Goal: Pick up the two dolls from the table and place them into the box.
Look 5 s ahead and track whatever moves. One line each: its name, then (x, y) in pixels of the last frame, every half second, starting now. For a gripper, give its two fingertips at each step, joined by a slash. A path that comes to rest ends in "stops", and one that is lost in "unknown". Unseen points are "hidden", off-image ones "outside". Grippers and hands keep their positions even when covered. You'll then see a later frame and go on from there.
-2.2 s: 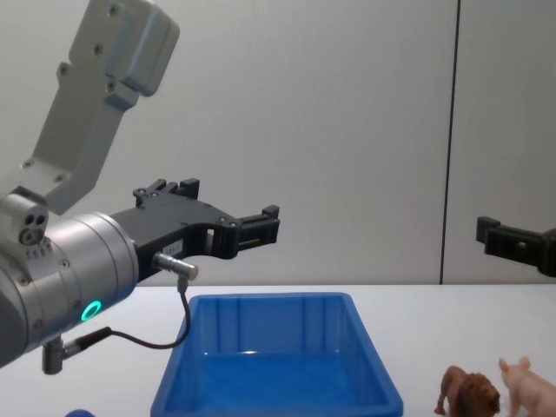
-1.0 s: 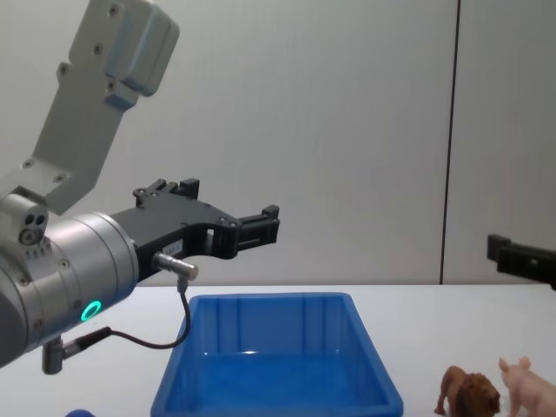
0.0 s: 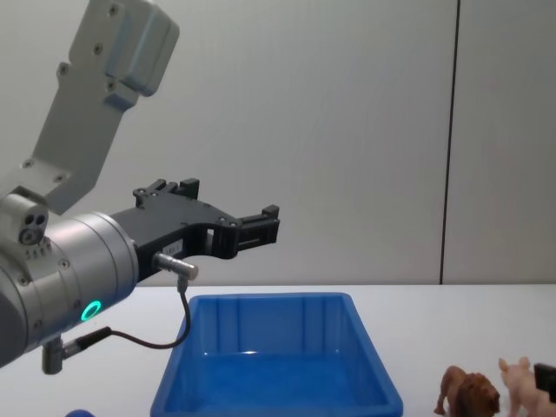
pink toy pig: (537, 394) (537, 394) (537, 394) (531, 374) (507, 308) (445, 241) (363, 305) (303, 388) (293, 402) stops
right gripper: (542, 377)/(554, 356) (527, 402)/(554, 382) (518, 415)/(553, 399) (519, 395)/(550, 380) (497, 327)/(527, 312) (434, 261)/(464, 247) (347, 258)/(384, 245) (304, 277)/(362, 259) (351, 280)/(417, 260) (411, 314)/(480, 293) (444, 367)/(512, 347)

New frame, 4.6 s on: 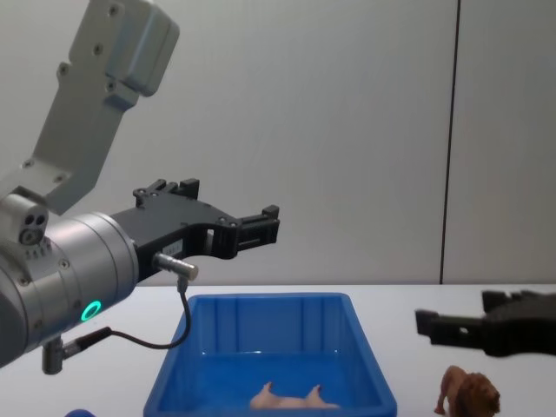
pink toy pig: (293, 402) (293, 402) (293, 402) (293, 402) (293, 402) (293, 402) (291, 394) (290, 389) stops
brown toy lion: (469, 395) (469, 395) (473, 390) (474, 373) (457, 298) (388, 296) (303, 370) (267, 403) stops
left gripper: (191, 188)/(272, 215) (191, 188)/(272, 215) (191, 188)/(272, 215) (191, 188)/(272, 215) (191, 188)/(272, 215) (191, 188)/(272, 215) (191, 188)/(272, 215) (191, 188)/(272, 215) (190, 189)/(271, 217) (145, 212)/(228, 241) (97, 279)/(181, 307)
right gripper: (423, 322)/(492, 301) (449, 379)/(517, 358) (457, 385)/(505, 369) (461, 376)/(493, 364) (442, 299)/(473, 287) (376, 244)/(414, 233) (334, 242)/(391, 229) (366, 249)/(432, 234) (420, 265)/(486, 248) (437, 269)/(503, 251) (440, 270)/(505, 252)

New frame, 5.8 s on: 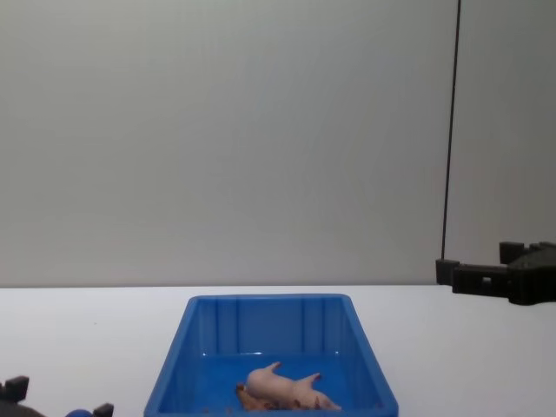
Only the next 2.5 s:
round blue toy: (80, 415) (80, 415) (83, 414) (97, 378) (162, 266) (212, 394)
left gripper: (19, 387)/(105, 413) (34, 412)/(98, 415) (61, 415)/(106, 415) (79, 371)/(122, 387) (146, 257)/(189, 276) (207, 201)/(281, 233)

